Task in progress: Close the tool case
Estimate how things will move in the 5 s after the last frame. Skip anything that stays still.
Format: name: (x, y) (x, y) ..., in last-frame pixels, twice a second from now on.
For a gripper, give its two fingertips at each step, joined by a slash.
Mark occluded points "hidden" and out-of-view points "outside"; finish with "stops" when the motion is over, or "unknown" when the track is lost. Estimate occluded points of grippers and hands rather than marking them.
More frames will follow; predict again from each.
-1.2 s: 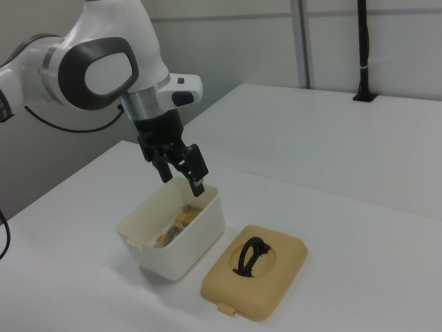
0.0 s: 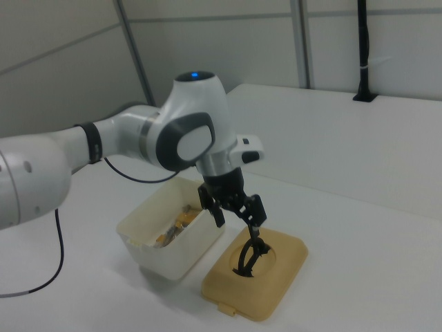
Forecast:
tan tool case lid with black handle: (255, 272) (257, 273) (259, 274) (260, 270) (254, 251) (228, 233) (191, 215) (169, 206) (168, 208) stops
gripper: (255, 236)/(223, 226) (262, 257)/(233, 247) (260, 254)/(245, 249) (255, 253)/(252, 251) (261, 230)/(257, 229) (201, 200)/(198, 199) (165, 186)/(162, 185) (162, 187)/(159, 186) (159, 190)/(156, 189) (167, 194)/(152, 190) (179, 184)/(154, 176)

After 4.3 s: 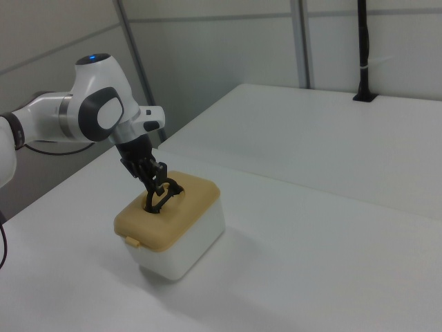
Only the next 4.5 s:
gripper: (161, 193)/(153, 190) (173, 189)/(152, 182) (190, 185)/(161, 177) (207, 199)/(177, 188) (205, 203)/(175, 192) (208, 207)/(178, 195) stops

